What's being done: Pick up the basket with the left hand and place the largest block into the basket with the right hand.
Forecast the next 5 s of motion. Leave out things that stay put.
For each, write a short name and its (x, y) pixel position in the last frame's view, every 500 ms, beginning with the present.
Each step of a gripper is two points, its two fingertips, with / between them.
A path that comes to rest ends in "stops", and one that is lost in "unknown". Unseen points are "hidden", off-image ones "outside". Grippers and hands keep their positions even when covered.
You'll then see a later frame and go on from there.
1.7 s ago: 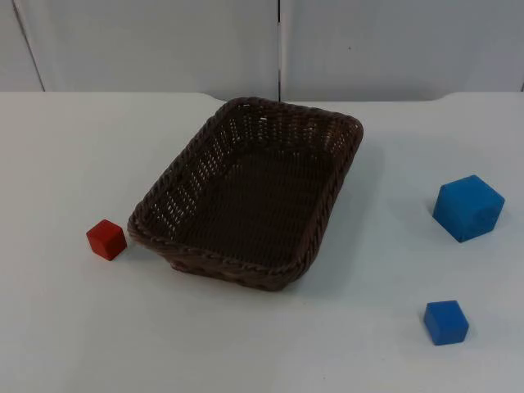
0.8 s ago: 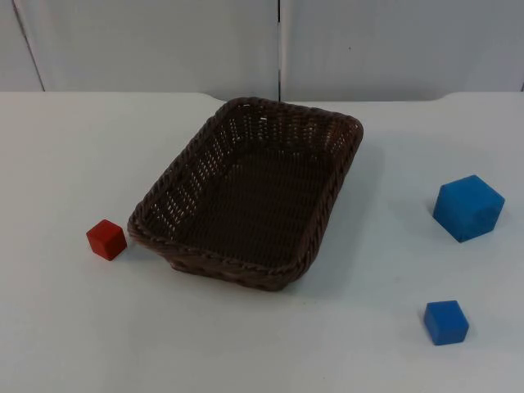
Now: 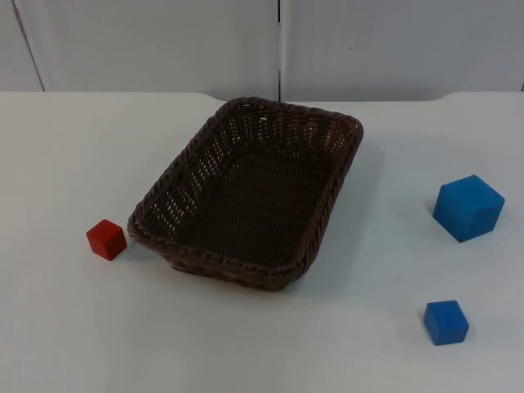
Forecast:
brown wicker basket: (249, 192) (249, 192) (249, 192) (249, 192) (249, 192) (249, 192) (249, 192) (249, 192) (249, 192) (254, 196) (263, 151)
robot's left gripper: outside outside outside outside outside (125, 60)/(187, 57) (163, 133)/(219, 136) (175, 182)/(228, 187) (178, 197)/(225, 201) (202, 200)/(210, 200) (204, 161)/(212, 161)

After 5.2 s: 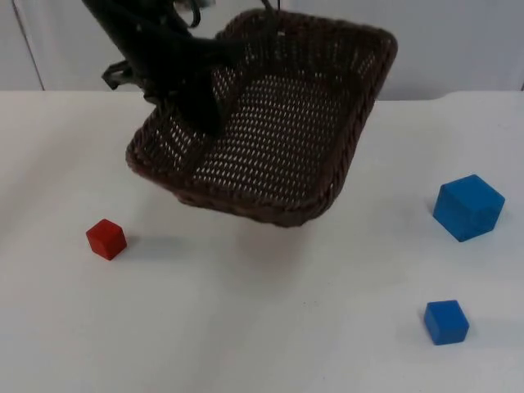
brown wicker basket: (266, 120) (264, 100) (253, 169) (242, 238) (243, 271) (251, 279) (260, 287) (262, 294) stops
robot's left gripper: (208, 125)/(217, 124) (205, 114)/(214, 111) (193, 168)/(203, 165) (153, 233)/(164, 228) (184, 291)/(197, 289) (188, 281)/(200, 278) (187, 290)/(200, 286) (172, 307)/(185, 303) stops

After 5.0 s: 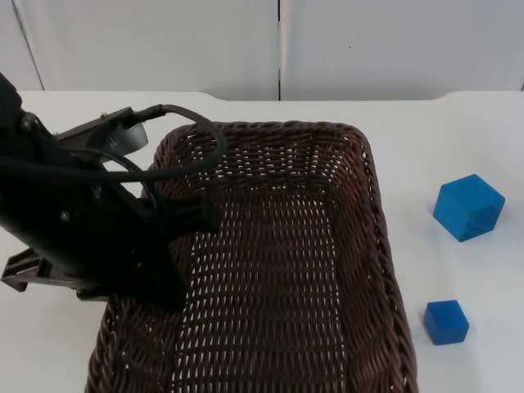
large blue cube: (468, 208) (468, 208) (468, 208) (468, 208) (477, 186) (492, 148) (502, 117) (509, 91) (479, 80) (392, 92) (305, 105)
robot's right gripper: outside (511, 128)/outside (469, 171)/outside (441, 225)/(499, 204) (440, 228)/(491, 209) (461, 196)/(493, 185) (521, 85)/outside (518, 80)/outside (433, 103)/(469, 89) (295, 114)/(331, 91) (294, 113)/(331, 91)

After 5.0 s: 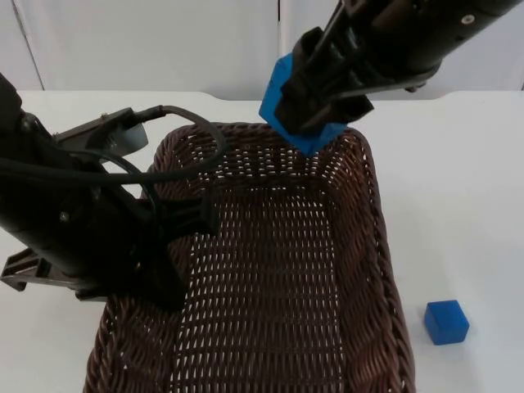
brown wicker basket: (259, 295) (260, 296) (262, 299) (263, 300) (263, 301) (279, 287) (304, 275) (310, 274) stops
large blue cube: (305, 105) (302, 188) (300, 228) (302, 231) (305, 234) (317, 228) (335, 231) (339, 234) stops
robot's left gripper: (170, 305)/(183, 302) (170, 306)/(183, 302) (171, 307)/(184, 303) (172, 316)/(185, 312) (172, 315)/(185, 312) (188, 303)/(200, 300) (235, 284)/(246, 281) (238, 296)/(249, 293) (221, 303)/(265, 293) (201, 232)/(276, 224) (194, 187)/(272, 180)
robot's right gripper: (294, 113)/(331, 91) (286, 203)/(318, 178) (277, 215)/(320, 183) (300, 152)/(347, 122) (422, 122)/(469, 85) (499, 103)/outside (511, 128)/outside (512, 128)/outside (513, 128)/outside (513, 128)/outside outside

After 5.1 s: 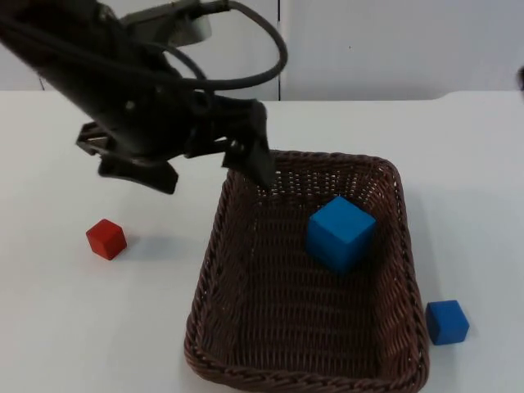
robot's left gripper: (186, 187)/(265, 180) (126, 149)/(215, 147) (44, 87)/(142, 94) outside outside outside outside stops

